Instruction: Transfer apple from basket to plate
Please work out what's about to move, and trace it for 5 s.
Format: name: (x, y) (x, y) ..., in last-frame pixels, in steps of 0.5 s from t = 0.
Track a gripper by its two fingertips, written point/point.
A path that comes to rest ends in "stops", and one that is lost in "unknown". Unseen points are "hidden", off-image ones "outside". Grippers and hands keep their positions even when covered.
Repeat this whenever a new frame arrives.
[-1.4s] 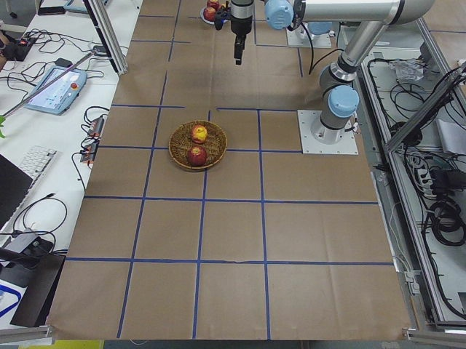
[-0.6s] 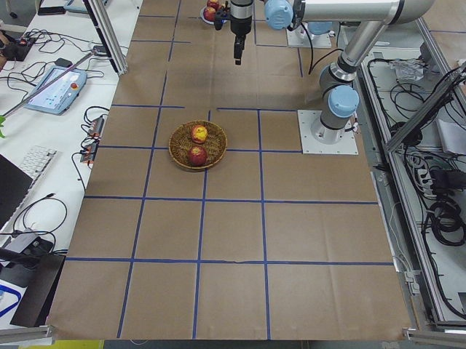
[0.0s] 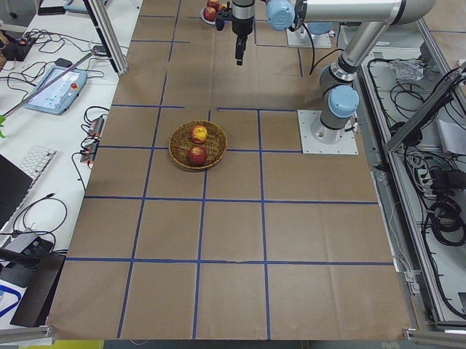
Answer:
yellow-red apple: (199, 134) (199, 134) (199, 134) (199, 134) (199, 134) (199, 134) (199, 134) (199, 131) (197, 127) (197, 116) (201, 90)
right gripper: (240, 65)/(240, 60) (231, 71)/(233, 65) (223, 77)/(226, 69) (214, 82)/(218, 74) (203, 104)/(210, 94) (193, 126)/(203, 115) (191, 137)/(202, 126) (192, 137)/(202, 127) (191, 133)/(201, 124) (192, 121)/(201, 113) (197, 95)/(203, 87)

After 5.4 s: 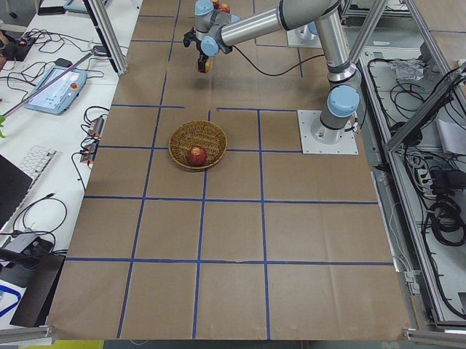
right gripper: (202, 72)/(205, 64) (204, 72)/(207, 65) (205, 73)/(209, 66) (207, 72)/(211, 65) (209, 64)/(213, 57) (211, 56)/(215, 49) (220, 55)/(224, 48) (226, 57)/(229, 51) stops
left gripper: outside outside outside outside outside outside (218, 19)/(218, 13) (214, 30)/(215, 23) (208, 48)/(209, 41) (205, 64)/(206, 56) (205, 71)/(206, 63)

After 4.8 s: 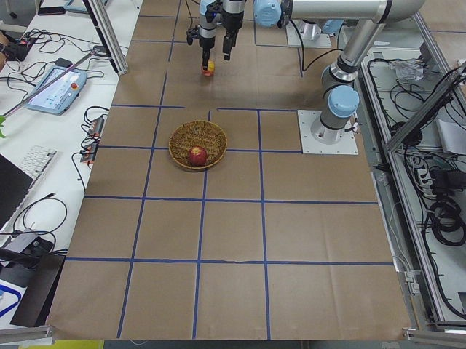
yellow-red apple: (208, 68) (208, 67) (207, 65) (207, 40) (206, 15) hidden hidden hidden hidden hidden hidden
left gripper: (205, 71)/(206, 63) (206, 71)/(207, 63) (207, 71)/(208, 63) (207, 45)/(208, 38) (207, 20)/(208, 13) (209, 11)/(209, 4) (213, 15)/(213, 9) stops

